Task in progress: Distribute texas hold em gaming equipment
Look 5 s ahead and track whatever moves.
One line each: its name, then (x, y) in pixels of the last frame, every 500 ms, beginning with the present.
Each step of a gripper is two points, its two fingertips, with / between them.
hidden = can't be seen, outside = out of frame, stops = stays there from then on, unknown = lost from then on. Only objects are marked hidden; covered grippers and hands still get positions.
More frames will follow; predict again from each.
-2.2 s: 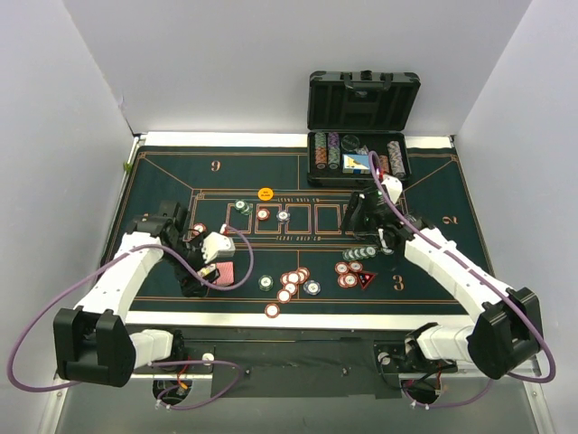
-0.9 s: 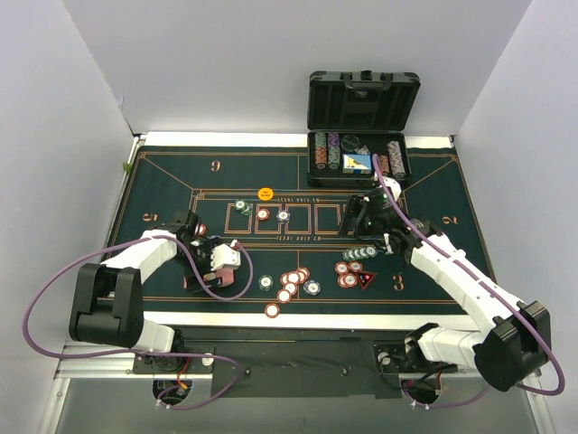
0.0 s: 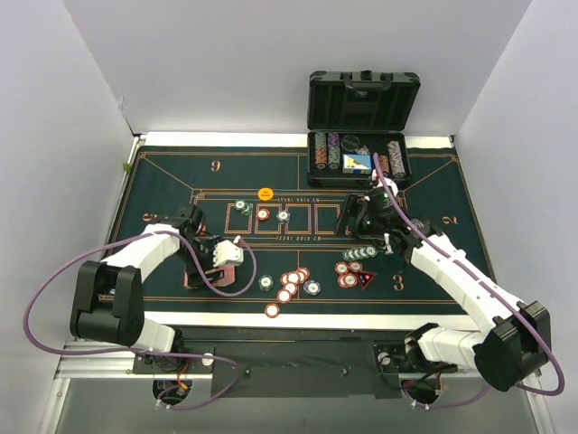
deck of red-backed cards: (222, 273) (236, 244) (241, 242) (244, 239) (243, 237) stops
left gripper: (221, 282)/(221, 263) (231, 252)/(229, 233) (236, 249)/(234, 230) (239, 246)/(237, 228) (238, 243)/(236, 225) (237, 241)/(234, 223) (235, 239)/(232, 221) (232, 241)/(231, 222) stops
right gripper: (336, 233)/(348, 237) (293, 224)/(295, 237) (263, 230)/(265, 241) (244, 234)/(247, 243) (244, 232)/(247, 241) (243, 231)/(247, 239) (244, 230)/(250, 238) (243, 229)/(250, 237) (240, 228)/(246, 236) (238, 231)/(244, 238) (236, 233)/(242, 239)

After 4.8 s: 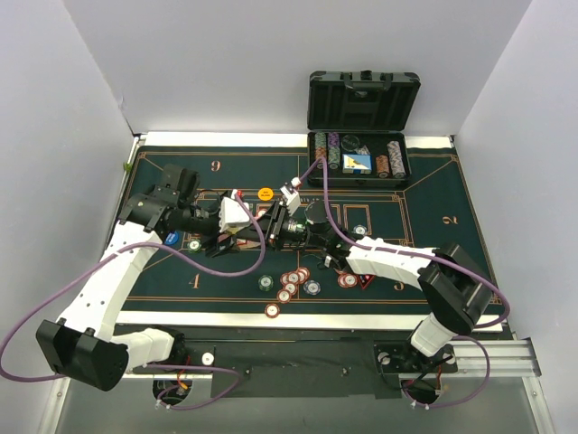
deck of red-backed cards: (240, 235) (242, 237) (242, 238) (243, 243) (245, 251) (245, 252) (245, 252) (245, 253) (246, 255) stops
left gripper: (234, 244)/(231, 225) (236, 246)/(233, 227) (236, 246)/(233, 227) (235, 252)/(232, 233) (235, 261)/(232, 242) (235, 262)/(232, 243) stops
right gripper: (237, 233)/(242, 239) (235, 232)/(241, 239) (239, 230)/(245, 239) (251, 231)/(255, 240) (247, 246)/(252, 251) (248, 251)/(253, 255) (255, 248)/(259, 254) (249, 250)/(254, 256) (246, 253)/(250, 257) (252, 250)/(256, 254) (258, 251)/(263, 255)

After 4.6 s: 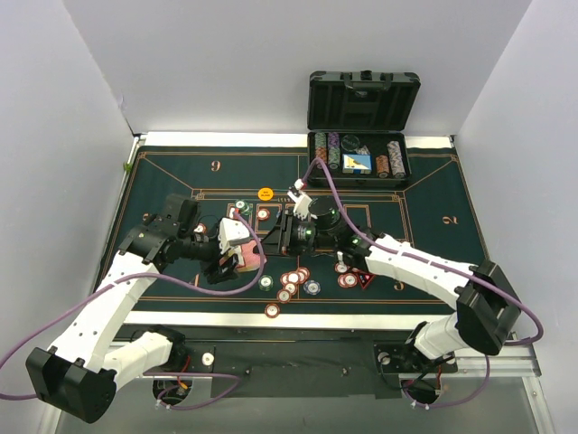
red-backed playing card: hidden (253, 257) (255, 251) stops
right gripper: (252, 250)/(256, 254) (261, 251)/(265, 256) (272, 256)/(276, 261) (276, 246)/(277, 255) (268, 242)/(268, 252) (258, 248)/(260, 255) (256, 247)/(258, 254) (242, 244)/(246, 250) (238, 241)/(243, 247) (243, 241)/(247, 247) (247, 243)/(251, 249)

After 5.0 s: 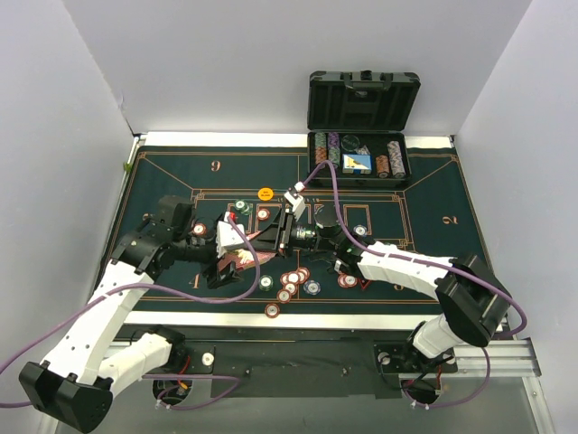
red-backed playing card: (258, 249) (260, 249) (259, 251) (257, 259) (256, 258) (259, 256) (266, 249) (279, 234) (262, 229) (221, 233) (192, 238)
right gripper: (247, 243)/(251, 249) (247, 243)/(251, 249) (247, 245)/(251, 252) (251, 257)/(254, 261) (252, 261)/(255, 264) (258, 259)/(260, 262) (269, 251)/(271, 254) (282, 235)/(284, 237) (264, 229)/(267, 232) (221, 233)/(224, 236) (198, 233)/(202, 238)

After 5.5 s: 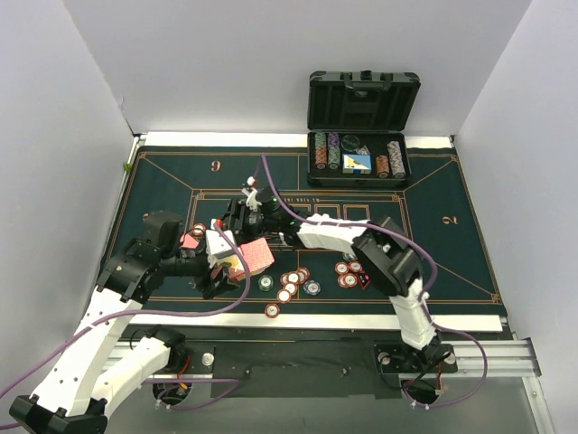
red-backed playing card: (257, 254) (257, 255) (257, 257) (257, 257) (261, 254) (268, 249) (279, 239) (292, 216) (278, 198) (267, 190) (266, 194)
right gripper: (220, 225)/(226, 237) (266, 213)/(279, 228) (258, 240)/(264, 249) (251, 253)/(255, 258) (256, 251)/(258, 255) (266, 246)/(267, 249) (280, 236)/(282, 238) (296, 211)/(298, 214) (281, 193)/(283, 196) (268, 179)/(273, 185) (270, 167)/(286, 173)

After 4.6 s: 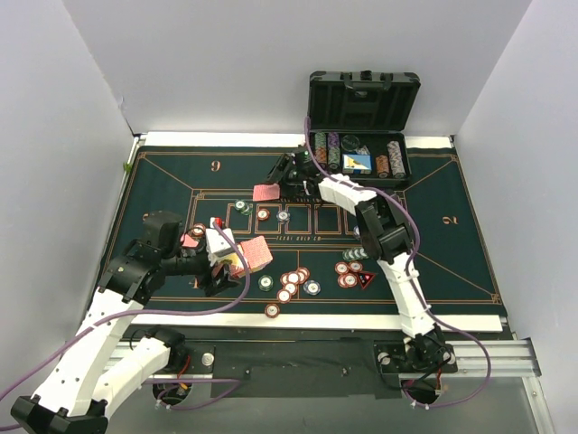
red-backed playing card: (256, 251) (257, 252) (258, 254) (257, 255) (259, 253) (261, 251) (270, 242) (298, 244) (326, 250) (331, 258) (331, 262)
right gripper: (266, 178)/(274, 185) (271, 164)/(290, 170) (268, 205)/(282, 217) (256, 241)/(263, 250) (256, 248)/(260, 254) (258, 251)/(261, 254) (273, 240)/(275, 242) (303, 239)/(305, 242) (330, 245)/(332, 248) (336, 253)/(340, 256) (340, 247)/(350, 255)

